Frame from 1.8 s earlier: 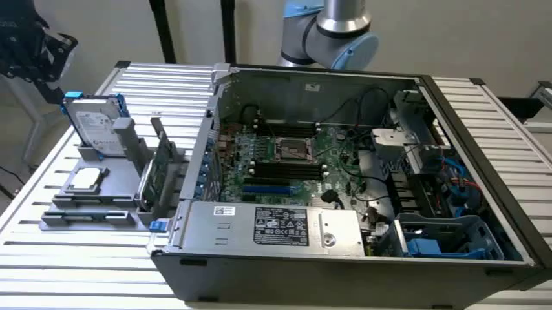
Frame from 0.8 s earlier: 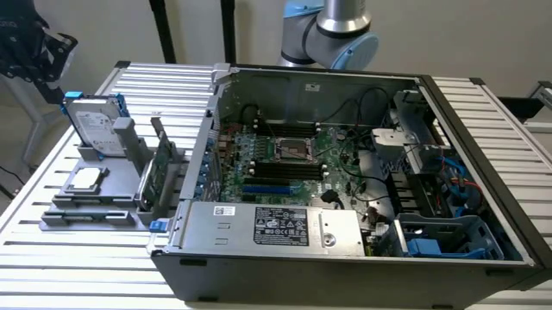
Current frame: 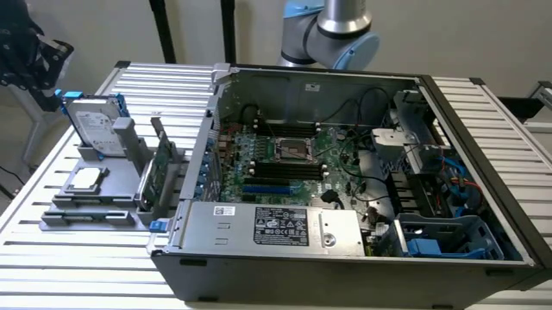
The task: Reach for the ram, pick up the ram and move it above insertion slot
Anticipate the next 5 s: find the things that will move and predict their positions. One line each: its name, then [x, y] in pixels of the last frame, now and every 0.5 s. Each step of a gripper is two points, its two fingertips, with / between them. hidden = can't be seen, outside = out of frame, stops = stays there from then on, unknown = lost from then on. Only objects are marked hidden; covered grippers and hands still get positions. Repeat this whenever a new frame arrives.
gripper: [56, 106]/[55, 106] [50, 118]/[49, 118] [46, 133]/[45, 133] [46, 141]/[46, 141] stops

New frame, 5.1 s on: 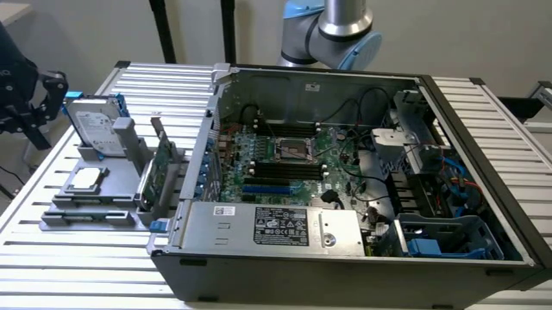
gripper: [46, 145]/[46, 145] [46, 146]/[46, 146] [47, 147]/[46, 147] [47, 148]/[46, 148] [47, 149]/[47, 149] [47, 150]/[47, 150] [48, 151]/[47, 151] [48, 152]/[48, 152] [48, 153]/[48, 154] stops

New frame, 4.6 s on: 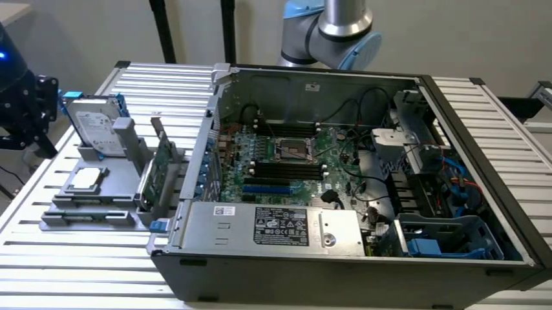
gripper: [49, 155]/[49, 156] [50, 157]/[50, 157] [52, 159]/[51, 159] [53, 160]/[53, 160] [55, 158]/[52, 163] [58, 154]/[50, 168] [61, 157]/[52, 174] [64, 161]/[55, 178] [67, 165]/[58, 182] [69, 169]/[61, 186] [72, 173]/[64, 190]

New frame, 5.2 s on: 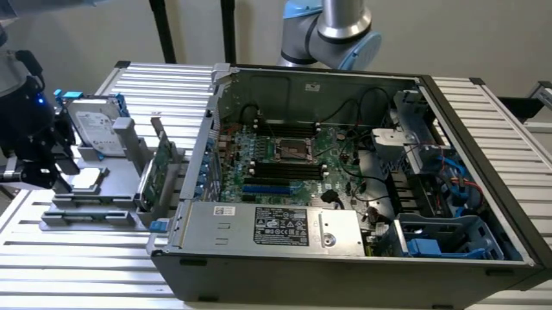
gripper: [73, 175]/[65, 192] [75, 179]/[67, 196] [77, 183]/[70, 200] [80, 186]/[72, 203] [82, 190]/[75, 206] [84, 193]/[78, 210] [86, 197]/[80, 213] [89, 200]/[82, 217] [91, 203]/[85, 220] [93, 206]/[87, 223] [94, 208]/[88, 224]

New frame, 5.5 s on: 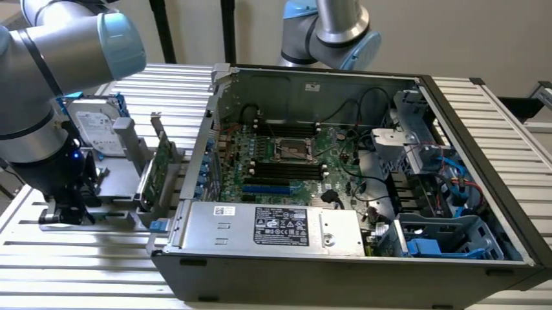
gripper: [94, 208]/[88, 225] [94, 209]/[88, 225] [93, 211]/[89, 223] [92, 216]/[91, 218] [92, 216]/[91, 218] [92, 216]/[92, 218] [93, 216]/[92, 218] [93, 216]/[92, 218] [93, 216]/[92, 218] [92, 215]/[91, 216] [89, 211]/[88, 213]

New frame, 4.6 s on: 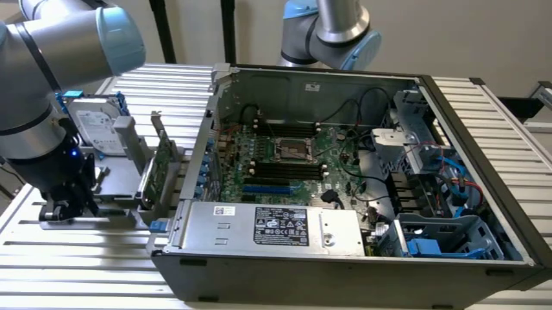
green RAM stick: [85, 213] [82, 208] [78, 201] [73, 194] [76, 185] [83, 177] [89, 167] [97, 157] [108, 147] [126, 140] [146, 134]
gripper: [91, 214]/[90, 216] [89, 211]/[88, 212] [84, 204]/[83, 206] [79, 196]/[78, 198] [79, 188]/[78, 189] [85, 179]/[84, 181] [94, 169]/[93, 171] [103, 158]/[102, 160] [114, 147]/[113, 149] [129, 140]/[128, 142] [148, 135]/[148, 137]

